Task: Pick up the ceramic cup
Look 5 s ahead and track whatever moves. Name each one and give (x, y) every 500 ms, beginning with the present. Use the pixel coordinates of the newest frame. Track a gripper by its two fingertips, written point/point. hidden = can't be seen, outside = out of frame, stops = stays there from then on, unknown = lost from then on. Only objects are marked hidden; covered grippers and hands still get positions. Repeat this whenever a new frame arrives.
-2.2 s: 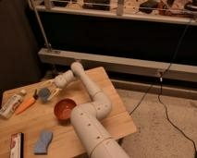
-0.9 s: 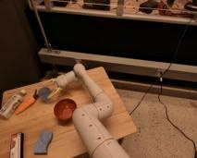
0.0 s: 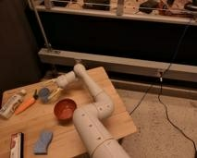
blue-gray ceramic cup: (44, 95) (44, 95) (43, 94) (43, 95) (43, 95) (43, 95) (42, 96) (43, 95) (45, 93) (47, 90) (48, 87)
robot's right gripper: (42, 87)/(49, 100) (41, 88)/(48, 101) (42, 88)/(48, 101) (40, 89)/(47, 102) (40, 90)/(47, 103) (39, 90)/(46, 103) (39, 94)/(43, 101) (42, 97)/(43, 98) (46, 94)/(46, 95) (47, 91)/(48, 92) (48, 89)/(48, 90)

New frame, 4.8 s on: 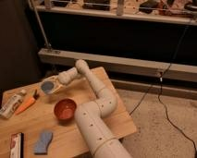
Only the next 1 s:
blue-gray ceramic cup: (48, 88) (48, 86) (49, 84)

